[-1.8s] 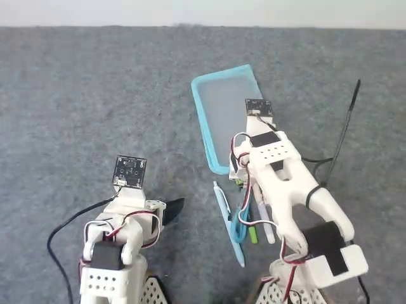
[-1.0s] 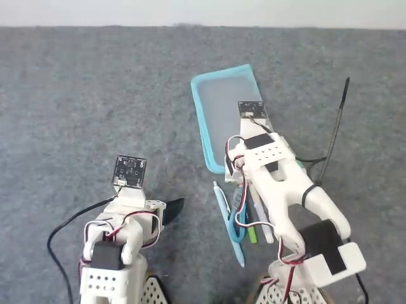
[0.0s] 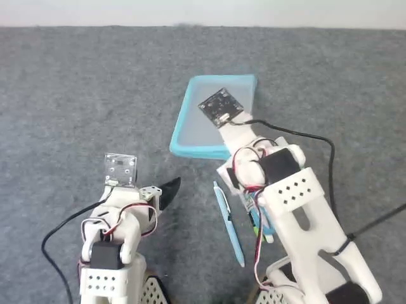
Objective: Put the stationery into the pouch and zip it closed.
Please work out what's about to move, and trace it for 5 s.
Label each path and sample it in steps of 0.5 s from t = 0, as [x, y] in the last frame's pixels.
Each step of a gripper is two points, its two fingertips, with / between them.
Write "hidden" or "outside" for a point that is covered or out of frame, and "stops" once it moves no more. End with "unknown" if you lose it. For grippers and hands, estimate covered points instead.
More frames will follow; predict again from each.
blue mesh zipper pouch: [214, 117] [220, 122] [225, 128] [226, 128] [228, 128] [230, 128] [234, 126] stops
left gripper: [123, 171]/[181, 177] [108, 174]/[165, 174] [94, 177]/[148, 172] stops
right gripper: [240, 156]/[246, 152] [227, 166]/[233, 161] [214, 176]/[220, 171] [210, 169]/[218, 161] [205, 162]/[215, 152] [203, 160]/[216, 145] [208, 166]/[223, 144] [224, 174]/[229, 142] [230, 174]/[233, 142] [235, 173]/[237, 142] [233, 171]/[234, 153]

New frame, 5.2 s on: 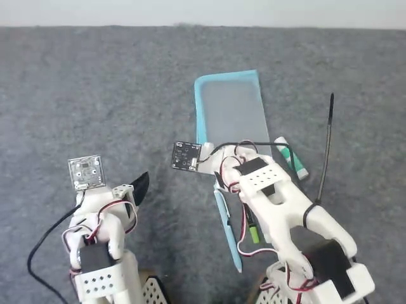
blue mesh zipper pouch: [232, 124] [223, 108] [213, 93] [258, 94] [261, 111] [268, 118] [276, 123] stops
left gripper: [94, 177]/[148, 172] [94, 177]/[148, 172] [94, 177]/[148, 172] [94, 177]/[148, 172] [94, 177]/[148, 172] [94, 177]/[148, 172] [94, 177]/[148, 172] [94, 177]/[149, 172] [95, 176]/[150, 172] [96, 176]/[151, 172] [161, 168]/[203, 190]
right gripper: [231, 170]/[232, 158] [224, 138]/[227, 131] [216, 107]/[222, 104] [270, 112]/[276, 114] [276, 144]/[282, 146] [270, 158]/[278, 157] [262, 167]/[273, 164] [259, 168]/[270, 164] [258, 167]/[269, 163] [254, 166]/[270, 160] [277, 176]/[297, 171]

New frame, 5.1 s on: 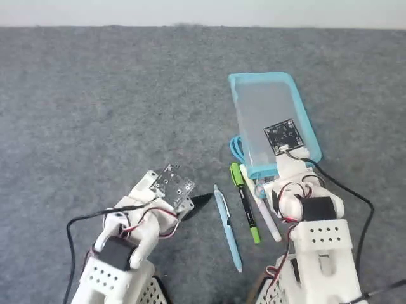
blue mesh zipper pouch: [274, 124] [274, 124] [274, 123] [270, 111] [266, 99] [264, 94] [264, 94] [264, 94] [260, 94] [257, 103] [233, 139]
left gripper: [174, 167]/[214, 193] [216, 147]/[246, 174] [232, 154]/[259, 178] [219, 131]/[249, 153] [206, 109]/[238, 128] [151, 116]/[195, 125] [110, 140]/[159, 143] [102, 157]/[150, 157] [101, 158]/[149, 158] [108, 154]/[156, 157] [119, 141]/[181, 159]
right gripper: [282, 178]/[302, 174] [282, 179]/[303, 175] [287, 171]/[311, 167] [284, 172]/[308, 167] [282, 172]/[306, 166] [269, 168]/[292, 159] [247, 160]/[268, 147] [230, 153]/[248, 137] [232, 143]/[239, 137] [231, 134]/[237, 129] [213, 144]/[219, 139]

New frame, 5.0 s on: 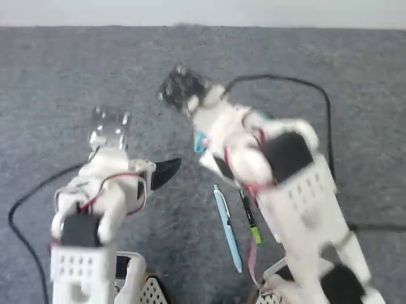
blue mesh zipper pouch: [233, 139] [233, 140] [232, 140] [231, 141] [219, 137] [208, 133] [192, 132] [195, 136] stops
left gripper: [119, 141]/[181, 159] [126, 143]/[185, 161] [133, 145]/[189, 163] [140, 147]/[193, 165] [141, 147]/[174, 155] [143, 147]/[155, 145] [128, 148]/[138, 145] [120, 147]/[130, 144] [73, 153]/[85, 148] [17, 166]/[27, 161] outside
right gripper: [213, 144]/[219, 139] [211, 156]/[217, 151] [210, 167]/[215, 162] [208, 179]/[214, 173] [222, 176]/[227, 170] [236, 174]/[241, 168] [231, 175]/[237, 170] [256, 160]/[280, 144] [207, 179]/[228, 158] [177, 197]/[192, 173] [169, 200]/[182, 178]

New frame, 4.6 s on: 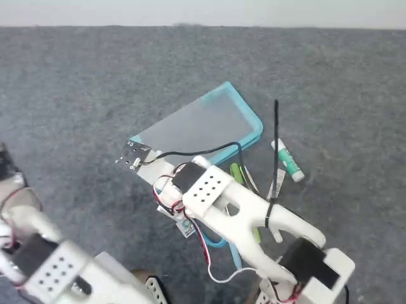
blue mesh zipper pouch: [195, 136] [195, 136] [195, 136] [195, 136] [201, 131] [224, 113] [232, 133] [234, 139] [227, 138] [210, 132] [192, 126]
left gripper: [6, 168]/[15, 163] outside outside outside outside [103, 152]/[137, 163] [139, 138]/[187, 156] [155, 134]/[194, 150] [170, 138]/[189, 149] [159, 140]/[174, 147] [147, 142]/[158, 146]
right gripper: [173, 200]/[187, 176] [168, 200]/[181, 178] [165, 200]/[176, 183] [163, 201]/[170, 189] [174, 189]/[180, 182] [231, 151]/[237, 145] [247, 178]/[253, 172] [251, 187]/[257, 181] [252, 186]/[259, 180] [263, 178]/[275, 169] [274, 170]/[291, 158]

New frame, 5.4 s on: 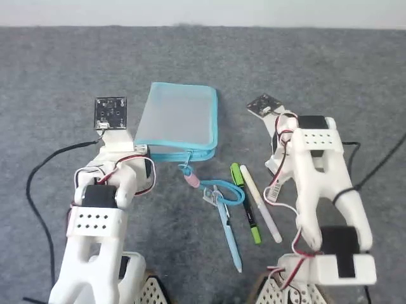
blue mesh zipper pouch: [178, 122] [178, 122] [179, 122] [187, 122] [209, 126] [216, 126] [210, 122] [209, 118] [208, 125] [171, 117] [160, 115]
green and white glue stick: hidden hidden [287, 159] [270, 162] [234, 175] hidden hidden hidden [222, 95] [177, 89] [162, 88]
left gripper: [138, 143]/[146, 145] [138, 143]/[146, 145] [139, 144]/[147, 146] [148, 146]/[156, 148] [168, 147]/[176, 150] [175, 148]/[183, 151] [175, 147]/[182, 150] [173, 146]/[181, 149] [165, 144]/[173, 147] [128, 137]/[136, 138] [117, 135]/[125, 136]
right gripper: [283, 163]/[303, 149] [283, 165]/[300, 153] [283, 166]/[296, 157] [269, 170]/[280, 161] [235, 183]/[245, 174] [216, 176]/[225, 167] [206, 154]/[216, 145] [195, 143]/[211, 131] [213, 139]/[244, 117] [247, 163]/[277, 143] [263, 181]/[288, 168]

